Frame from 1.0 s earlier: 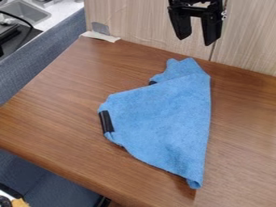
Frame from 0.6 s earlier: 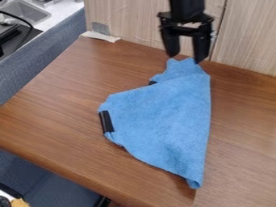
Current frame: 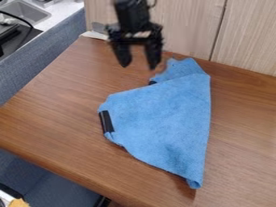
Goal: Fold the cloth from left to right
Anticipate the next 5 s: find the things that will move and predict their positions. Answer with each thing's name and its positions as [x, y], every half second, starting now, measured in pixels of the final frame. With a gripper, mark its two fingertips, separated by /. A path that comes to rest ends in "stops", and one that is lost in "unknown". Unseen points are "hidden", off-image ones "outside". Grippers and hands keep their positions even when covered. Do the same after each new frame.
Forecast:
blue cloth: [167, 120] [167, 120] [167, 120] [167, 120] [168, 119] [169, 118] [172, 118] [179, 117] [185, 116] stops
black robot gripper: [125, 66]/[152, 69] [102, 94]/[131, 96] [92, 110]/[123, 107] [92, 119]/[118, 118] [100, 115]/[118, 115] [108, 109]/[118, 108] [128, 105]/[134, 105] [167, 106]/[172, 106] [206, 107]/[211, 106] [203, 111]/[217, 111] [198, 112]/[231, 114]

